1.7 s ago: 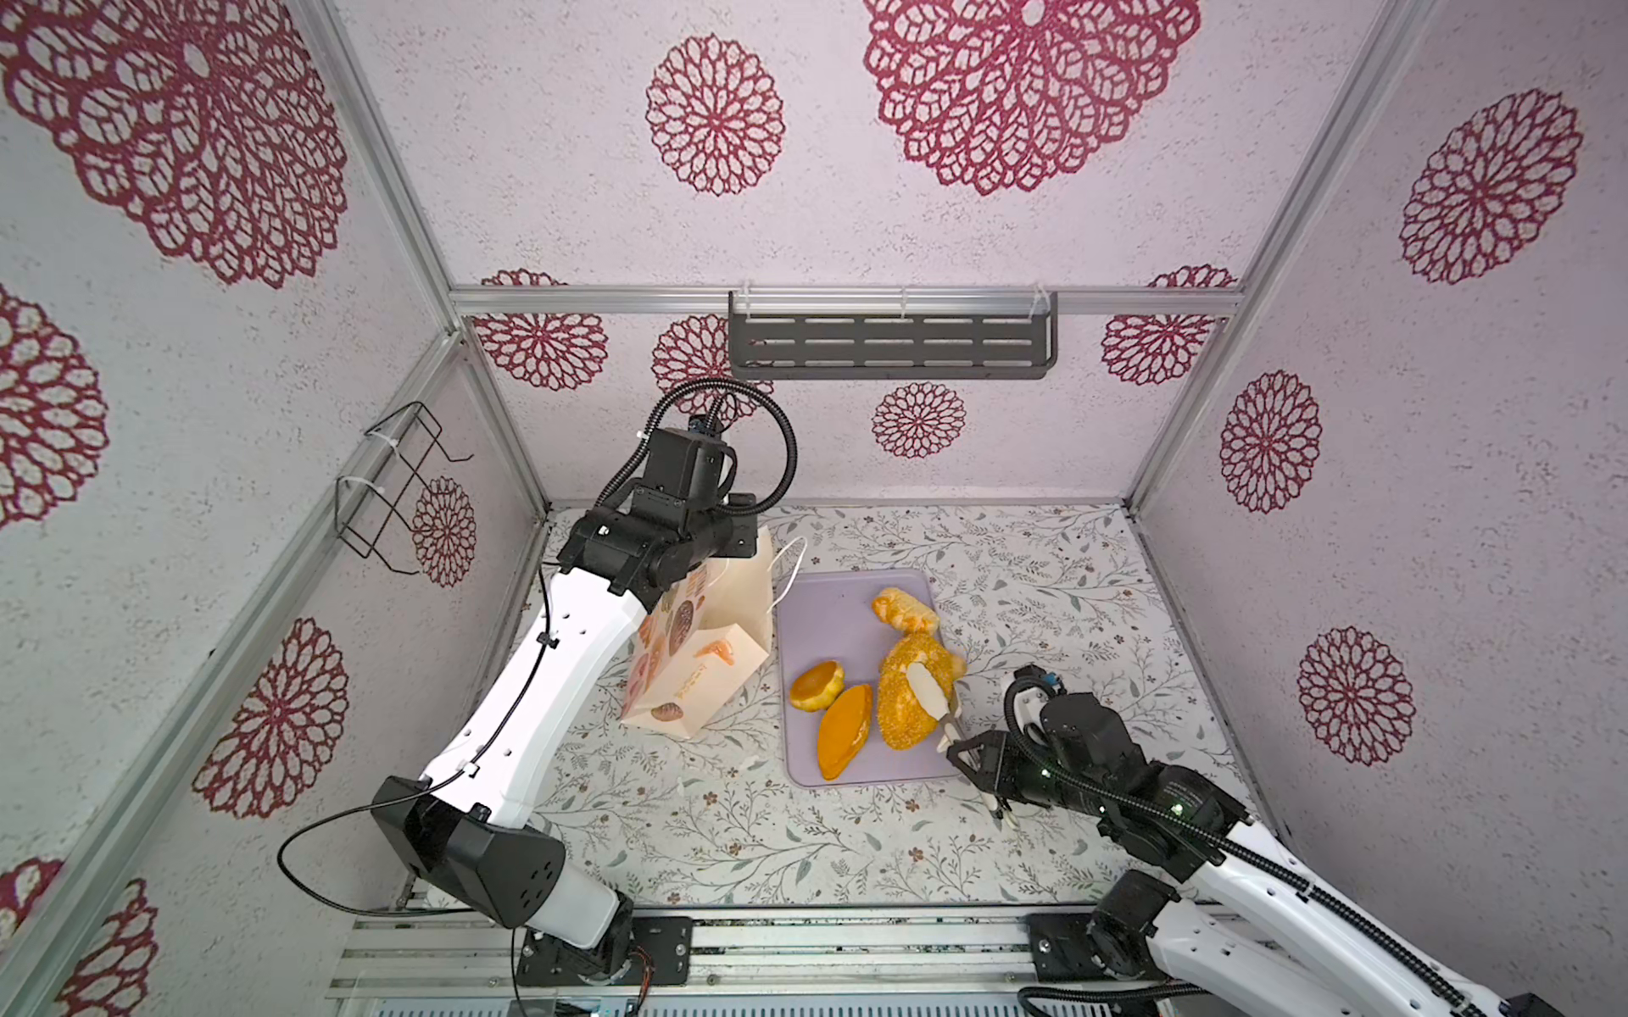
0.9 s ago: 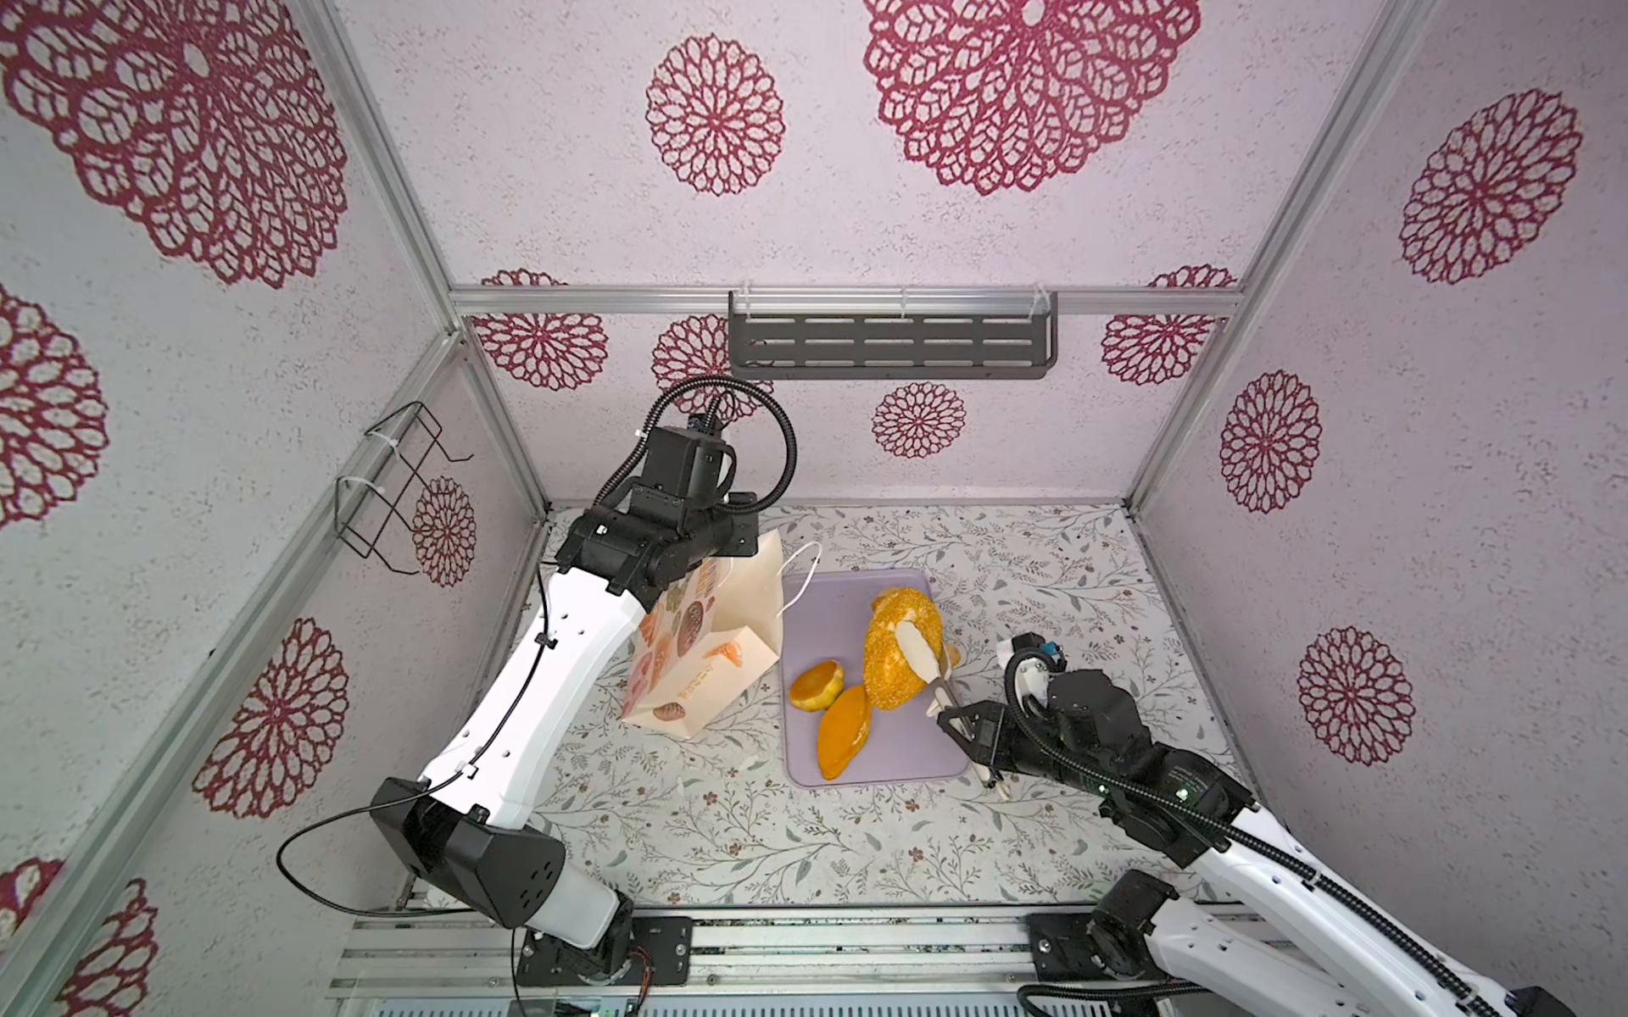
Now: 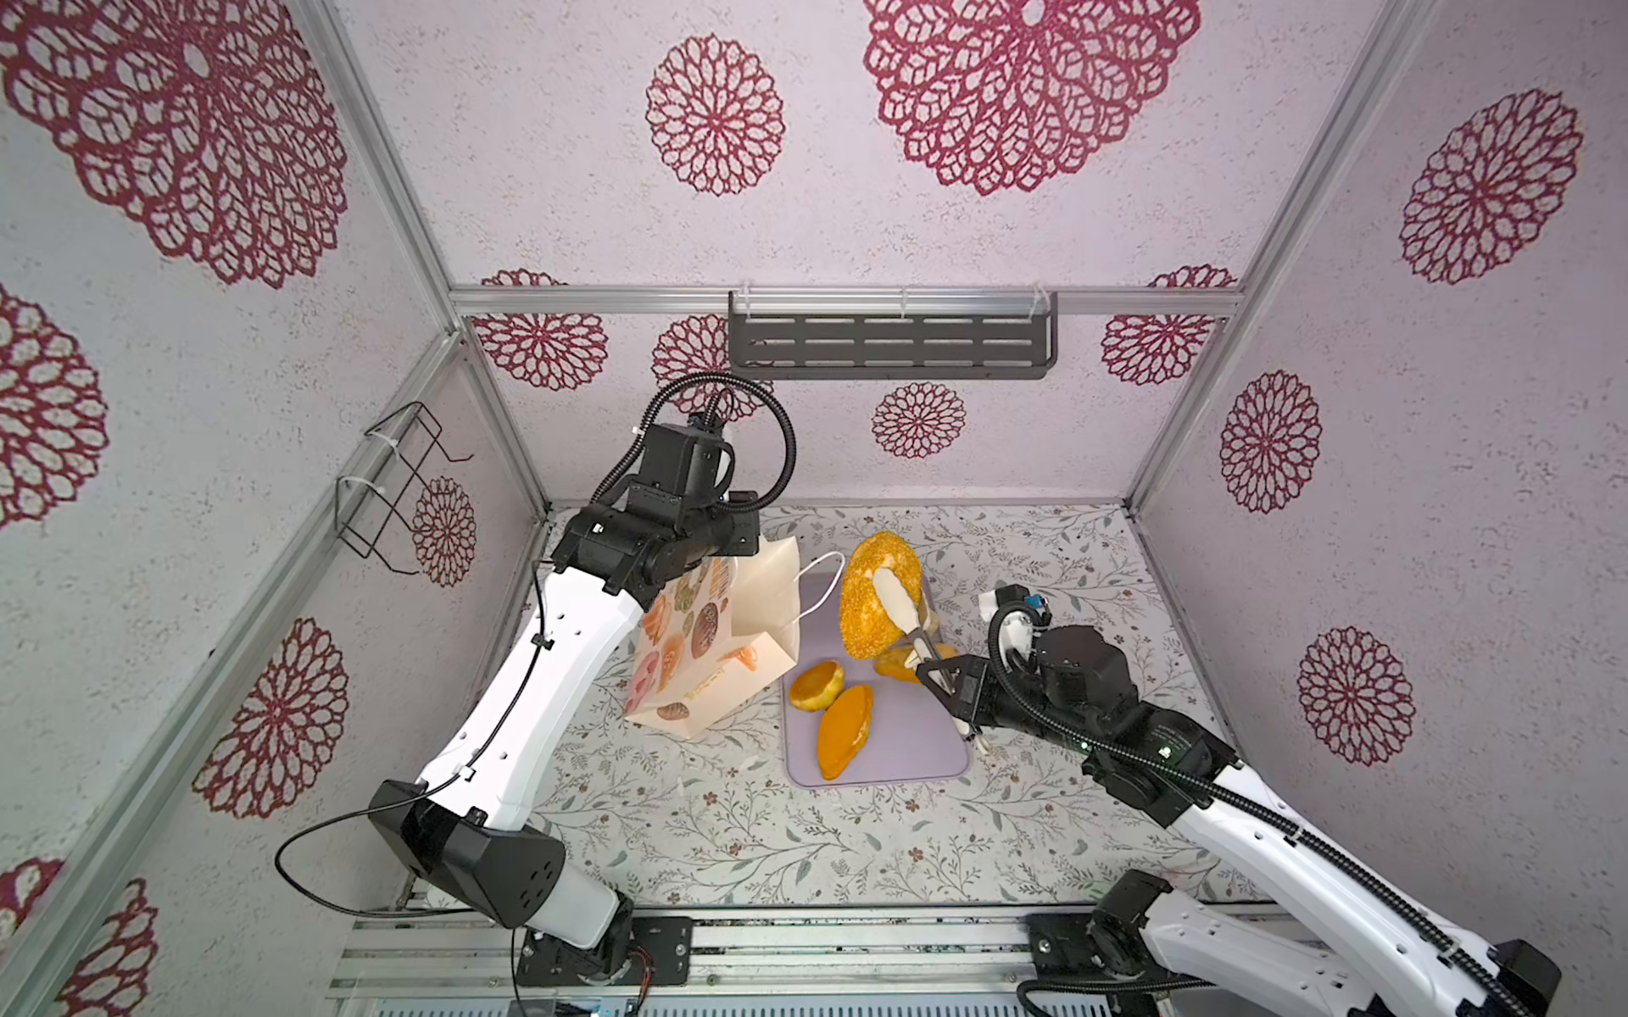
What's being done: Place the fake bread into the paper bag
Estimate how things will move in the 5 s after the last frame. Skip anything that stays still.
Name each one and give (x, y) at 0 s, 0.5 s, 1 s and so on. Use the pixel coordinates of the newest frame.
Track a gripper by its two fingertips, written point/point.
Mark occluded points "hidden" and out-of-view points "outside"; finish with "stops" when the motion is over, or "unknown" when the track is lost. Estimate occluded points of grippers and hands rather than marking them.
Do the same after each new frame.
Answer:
printed paper bag: (712, 638) (714, 638) (718, 638) (720, 638) (720, 638) (728, 641) (734, 636) (740, 632) (745, 625) (751, 620) (755, 615)
large golden bread loaf: (880, 592) (870, 548) (849, 535) (820, 535) (789, 557) (789, 577) (786, 586) (783, 595) (776, 605) (762, 615) (749, 624)
right gripper: (883, 575)/(895, 590) (870, 528)/(885, 543) (850, 514)/(865, 530) (822, 515)/(837, 530) (789, 534)/(804, 549) (789, 562)/(801, 577) (786, 572)/(799, 586) (783, 582)/(798, 595) (773, 592)/(789, 605) (763, 574)/(796, 591) (769, 550)/(817, 570)

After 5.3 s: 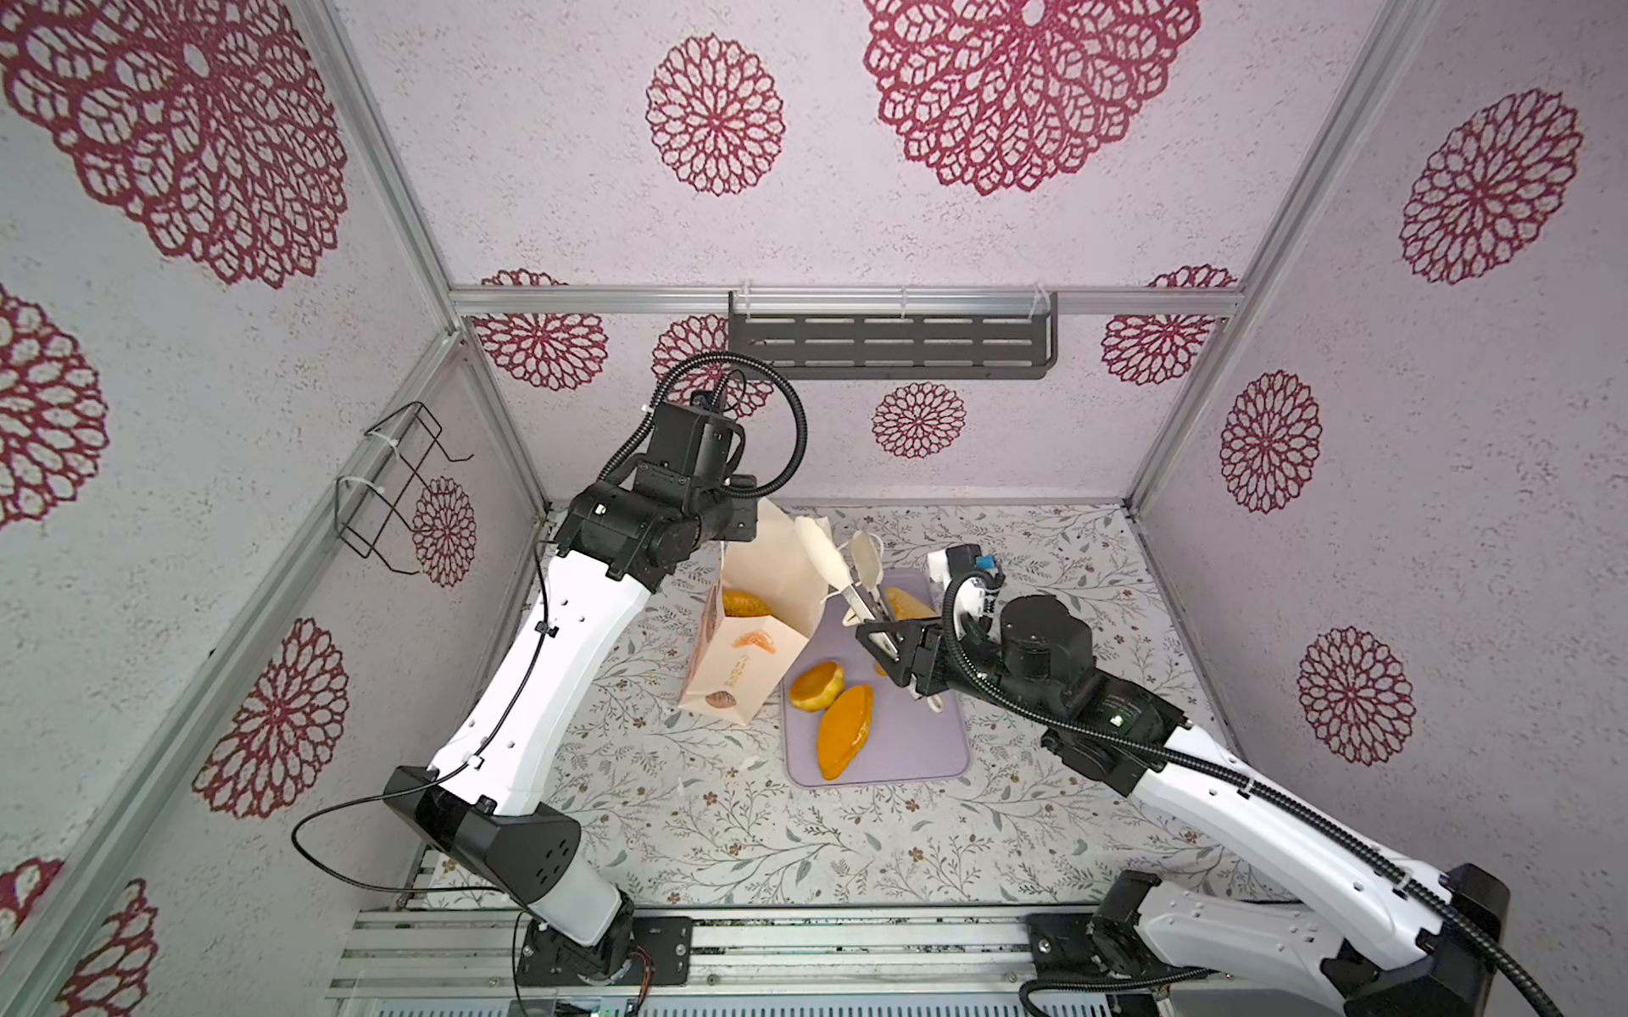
printed paper bag: (753, 613) (740, 623) (715, 620) (722, 620) stops
large golden bread loaf: (745, 625) (733, 641) (710, 638) (712, 633) (703, 643) (708, 644) (712, 646) (717, 646) hidden hidden hidden
left gripper: (715, 544)/(725, 544) (689, 544)/(700, 544) (672, 547)/(682, 547) (667, 547)/(677, 547) (663, 553)/(673, 553) (672, 559)/(682, 559) (687, 559)/(698, 559) (699, 557)/(709, 557) stops
right gripper: (809, 521)/(862, 539) (857, 547)/(916, 562) (875, 585)/(931, 603) (885, 633)/(941, 656) (887, 669)/(944, 690) (883, 680)/(933, 705) (871, 688)/(915, 709) (862, 692)/(900, 709) (857, 693)/(886, 708) (852, 707)/(872, 717) (852, 709)/(865, 720)

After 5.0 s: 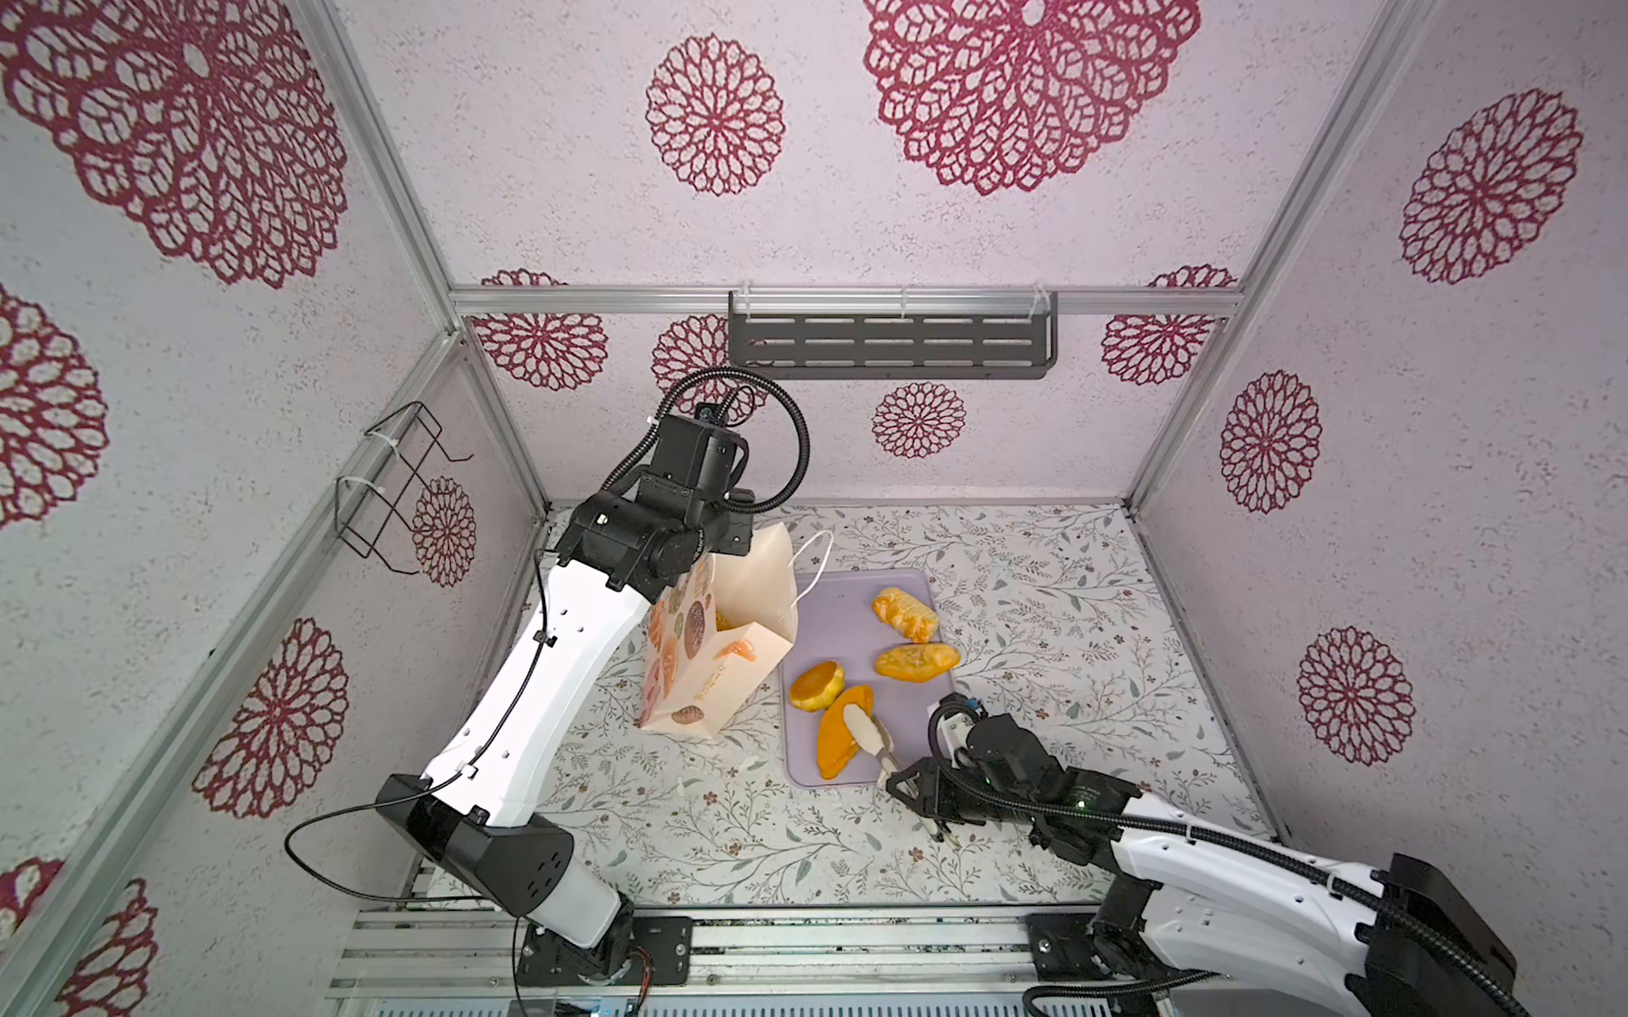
printed paper bag: (720, 633) (720, 633) (722, 633) (719, 635) (710, 638) (722, 637) (745, 633) (748, 636) (748, 636) (748, 636) (768, 631)
pointed orange bread: (845, 730) (847, 725) (862, 714) (877, 675) (898, 620) (890, 571) (862, 524) (834, 542) (811, 570) (799, 585) (786, 618)
left gripper: (707, 559)/(717, 559) (710, 559)/(720, 559) (712, 559)/(722, 559) (709, 562)/(719, 562) (702, 570)/(713, 570) (713, 566)/(724, 566) (735, 557)/(745, 557) (749, 557)/(759, 557) (750, 557)/(761, 557) stops
right gripper: (852, 709)/(865, 720) (857, 704)/(870, 714) (870, 697)/(883, 707) (885, 655)/(898, 668) (908, 602)/(921, 617) (900, 553)/(916, 568) (872, 506)/(890, 521) (843, 524)/(861, 539) (819, 552)/(837, 567) (806, 567)/(824, 582) (786, 572)/(819, 582)

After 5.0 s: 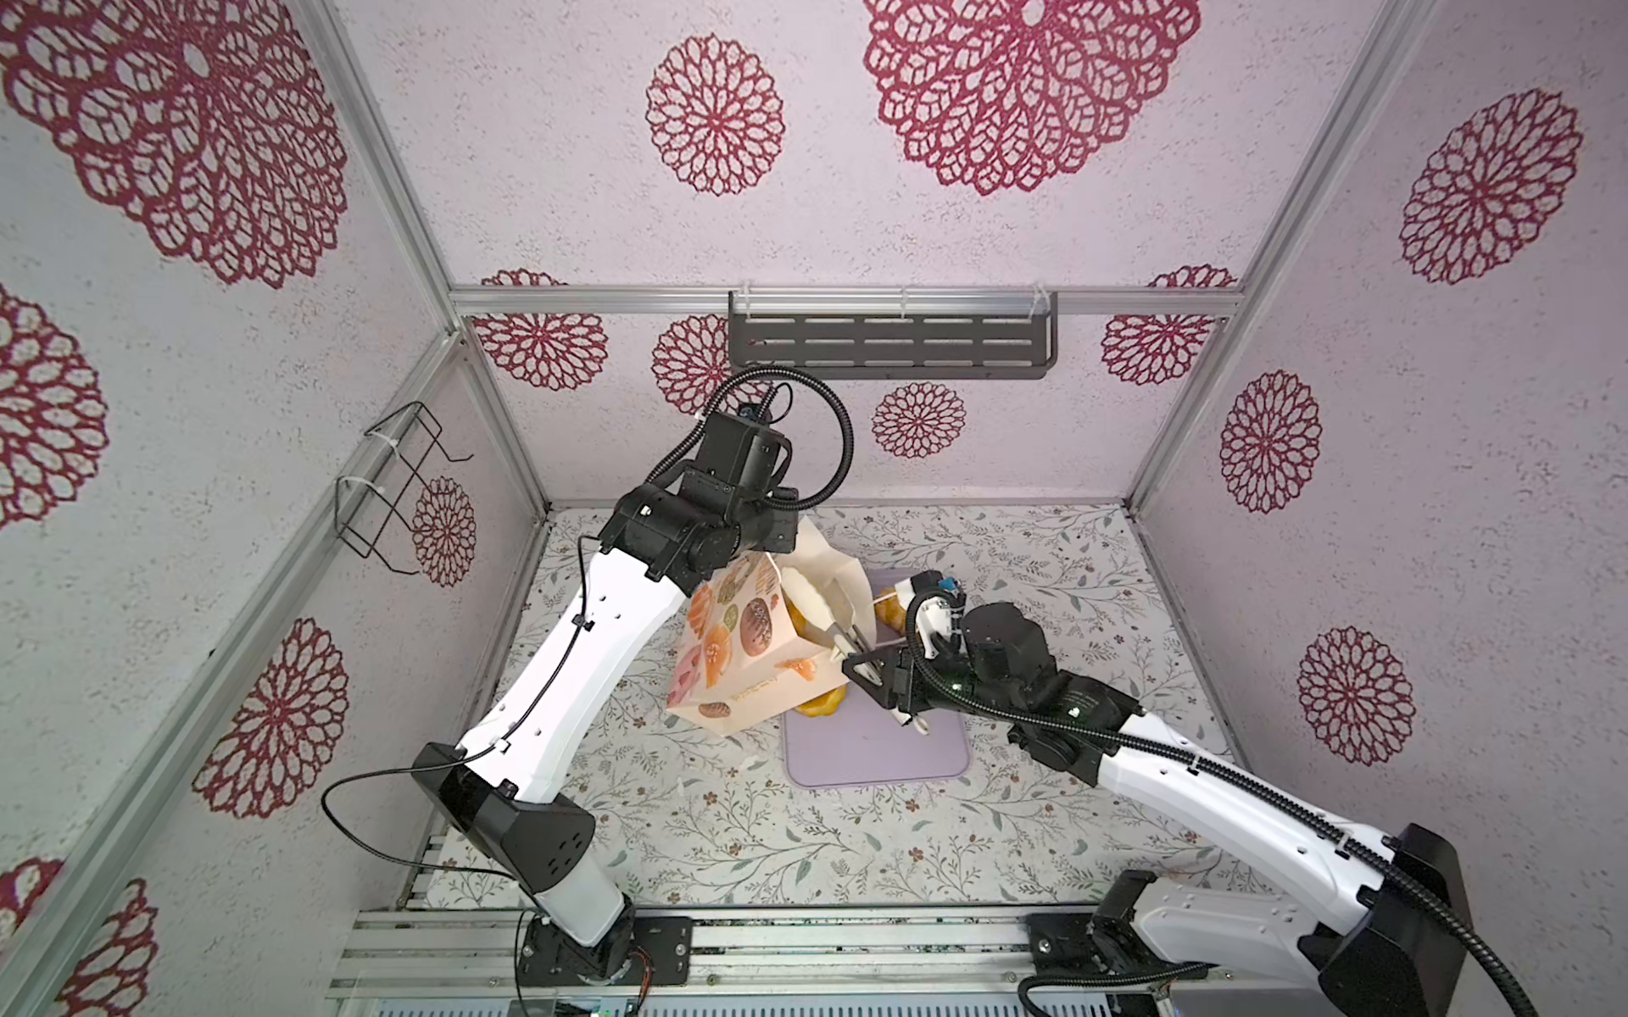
left gripper: (763, 557)/(773, 557) (763, 557)/(773, 557) (763, 559)/(773, 559) (758, 566)/(768, 566) (756, 571)/(766, 571) (758, 577)/(769, 576) (762, 584)/(772, 580) stops
right gripper: (786, 572)/(819, 582) (805, 557)/(845, 567) (854, 530)/(903, 546) (901, 530)/(952, 549) (943, 538)/(992, 560) (940, 567)/(982, 594) (925, 603)/(961, 634) (911, 638)/(939, 674) (873, 644)/(891, 678) (838, 652)/(849, 684) (818, 670)/(833, 694)

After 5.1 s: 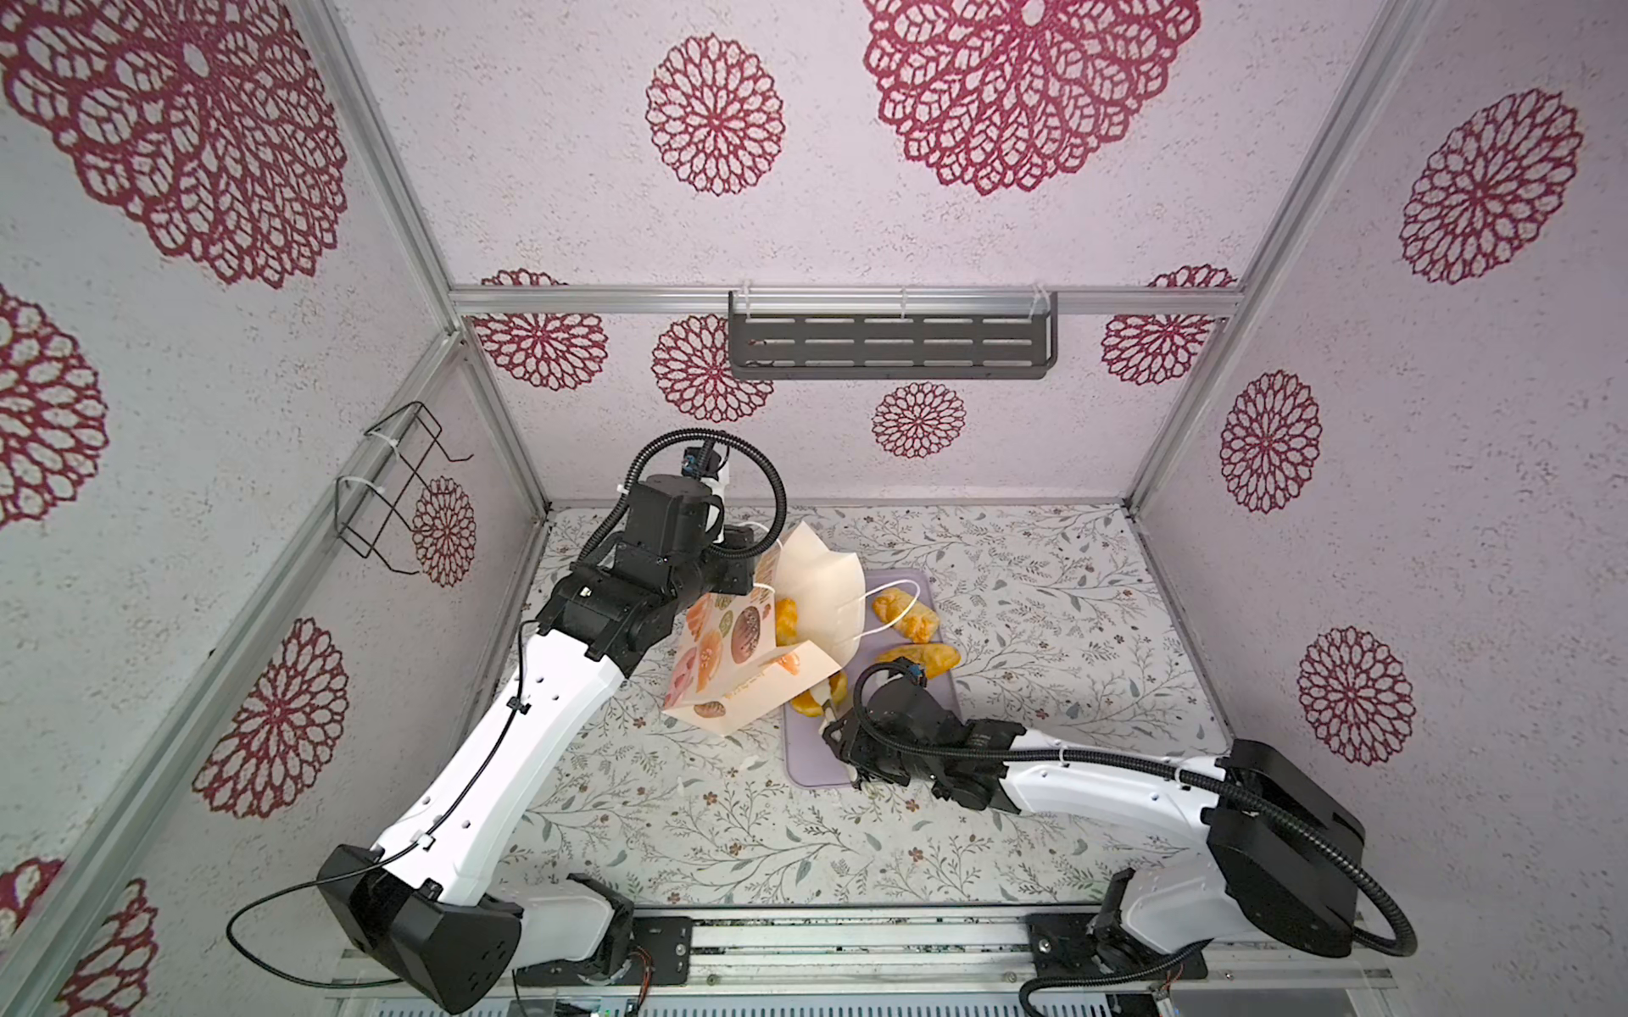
small round bun: (817, 689) (820, 687) (823, 684) (847, 674) (875, 661) (906, 648) (926, 620) (935, 575) (922, 553) (882, 552) (853, 566)
right gripper: (814, 674)/(829, 697) (822, 673)/(835, 694) (830, 671)/(841, 692) (853, 659)/(865, 679) (880, 643)/(893, 664) (913, 631)/(923, 651) (932, 603)/(942, 623) (943, 557)/(953, 577) (930, 535)/(943, 556) (889, 532)/(902, 554) (859, 545)/(872, 568)

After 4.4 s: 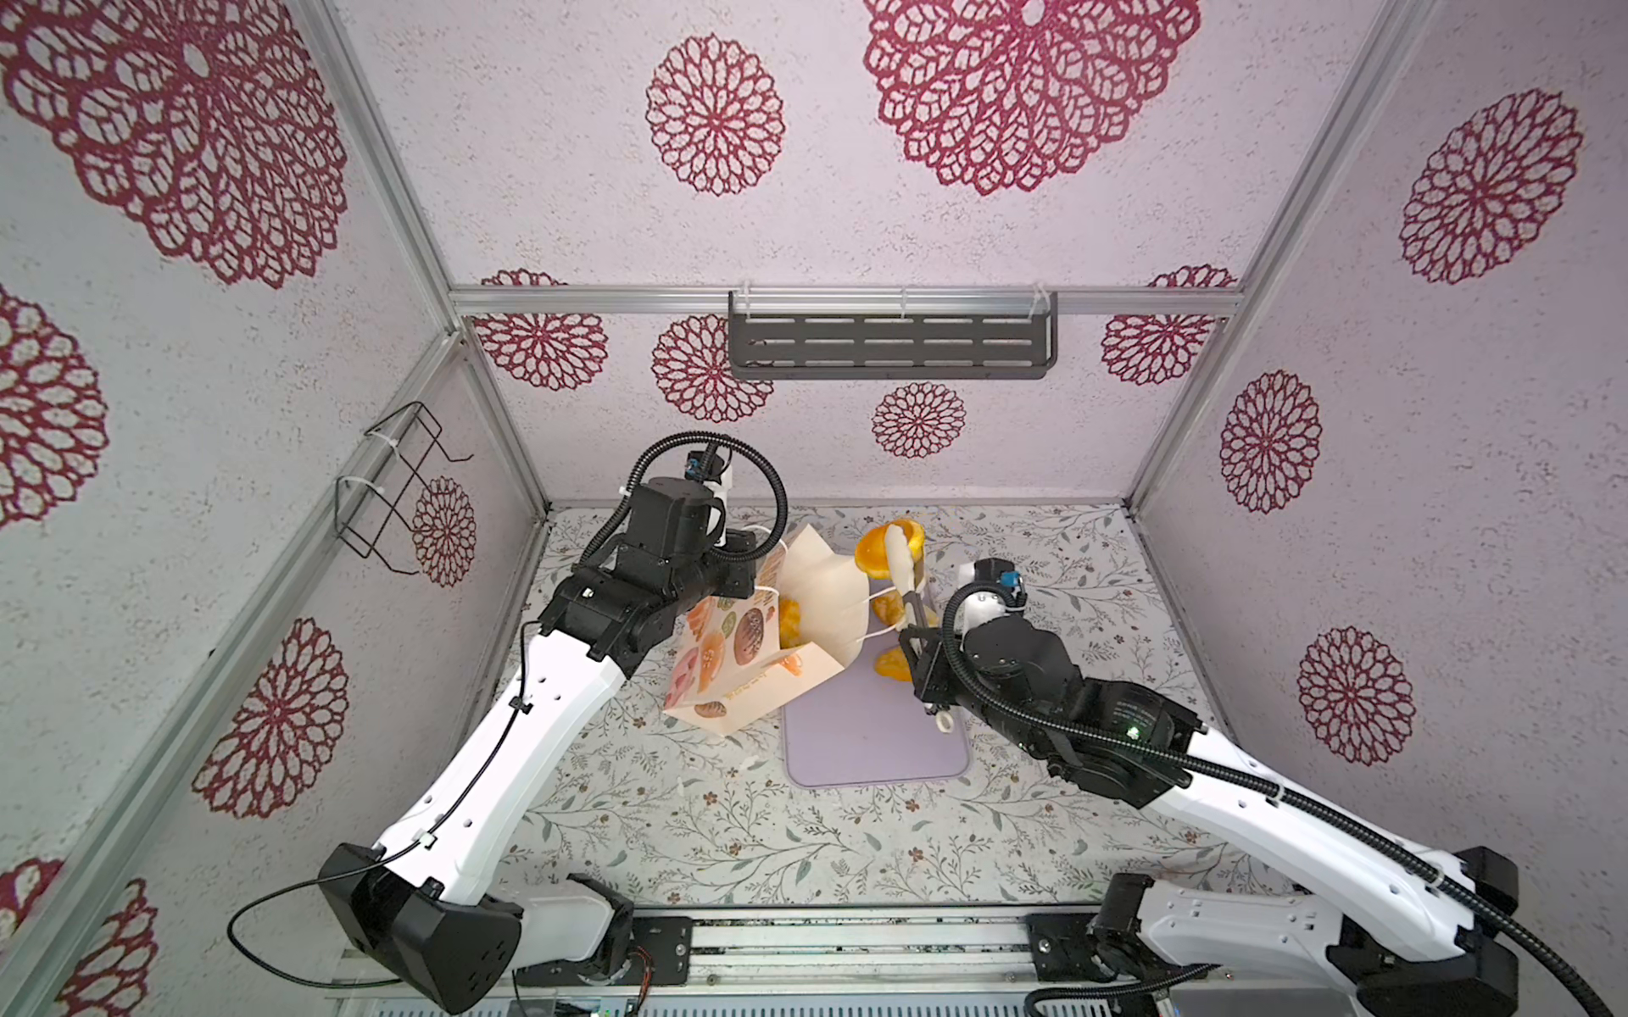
small round bun: (888, 549) (859, 563) (830, 577) (814, 597) (795, 625) (790, 623) (782, 621) stops
left gripper: (756, 595)/(763, 587) (756, 595)/(763, 587) (756, 595)/(763, 587) (756, 595)/(763, 587) (754, 595)/(762, 587) (745, 594)/(753, 587) (730, 591)/(738, 583) (721, 588)/(729, 580) stops
right gripper: (895, 529)/(908, 552) (865, 543)/(878, 566) (835, 557)/(848, 579) (820, 569)/(841, 588) (811, 559)/(860, 576) (849, 542)/(897, 564) (911, 554)/(966, 577) (899, 618)/(951, 641) (910, 644)/(941, 677) stops

